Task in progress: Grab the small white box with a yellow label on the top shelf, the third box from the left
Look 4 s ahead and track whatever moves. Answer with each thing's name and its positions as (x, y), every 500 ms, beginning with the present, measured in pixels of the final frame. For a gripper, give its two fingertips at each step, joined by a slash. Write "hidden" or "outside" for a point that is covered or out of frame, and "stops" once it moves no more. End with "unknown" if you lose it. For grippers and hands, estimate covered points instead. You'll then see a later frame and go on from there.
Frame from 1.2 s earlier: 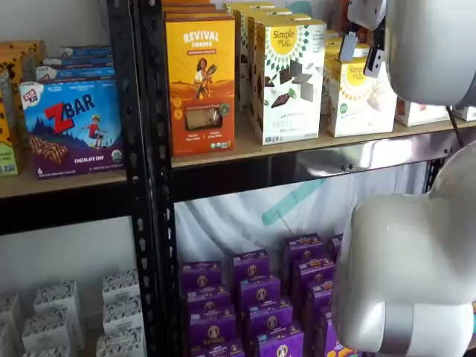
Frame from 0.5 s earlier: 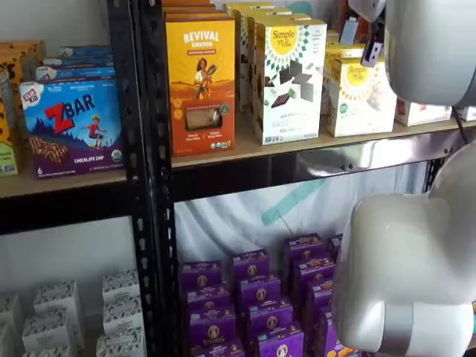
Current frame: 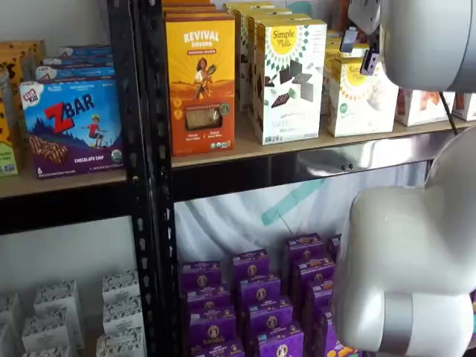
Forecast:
robot gripper: (345, 52)/(366, 74) (348, 61)/(369, 84) (350, 64)/(372, 87) (350, 68)/(371, 91) (350, 67)/(371, 91) (351, 70)/(369, 92) (352, 73)/(367, 92) (352, 75)/(364, 92) (353, 78)/(362, 92)

